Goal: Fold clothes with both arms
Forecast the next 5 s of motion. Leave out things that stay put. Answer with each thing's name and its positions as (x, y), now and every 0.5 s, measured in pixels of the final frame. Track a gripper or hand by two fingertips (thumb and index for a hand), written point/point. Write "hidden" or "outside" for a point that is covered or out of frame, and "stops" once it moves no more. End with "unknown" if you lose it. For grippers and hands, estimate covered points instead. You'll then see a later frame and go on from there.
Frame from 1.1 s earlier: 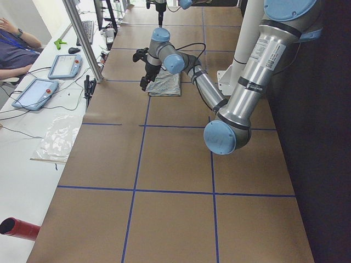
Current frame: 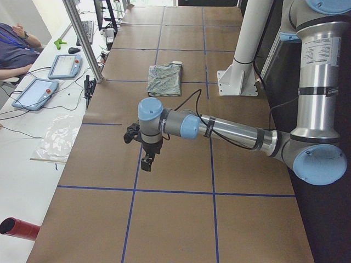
human hand on the left: (31, 65)/(33, 67) (31, 65)/(33, 67) (31, 65)/(33, 67) (31, 65)/(33, 67) (31, 65)/(33, 67) (31, 65)/(33, 67) (30, 64)/(33, 66) (39, 57)/(42, 57) (51, 47)/(55, 46) (57, 42)/(61, 41) (57, 40)/(61, 42)
human hand on the right: (18, 24)/(13, 27) (17, 24)/(12, 27) (13, 25)/(9, 29) (11, 26)/(7, 30) (14, 27)/(9, 30) (16, 27)/(11, 31) (13, 27)/(9, 31) (21, 31)/(17, 35) (32, 35)/(28, 40) (42, 38)/(40, 41) (50, 37)/(54, 38)
robot's left gripper: (151, 173)/(159, 157) (160, 190)/(168, 171) (163, 189)/(170, 171) (163, 190)/(170, 171) (163, 193)/(169, 174) (155, 196)/(162, 177) stops

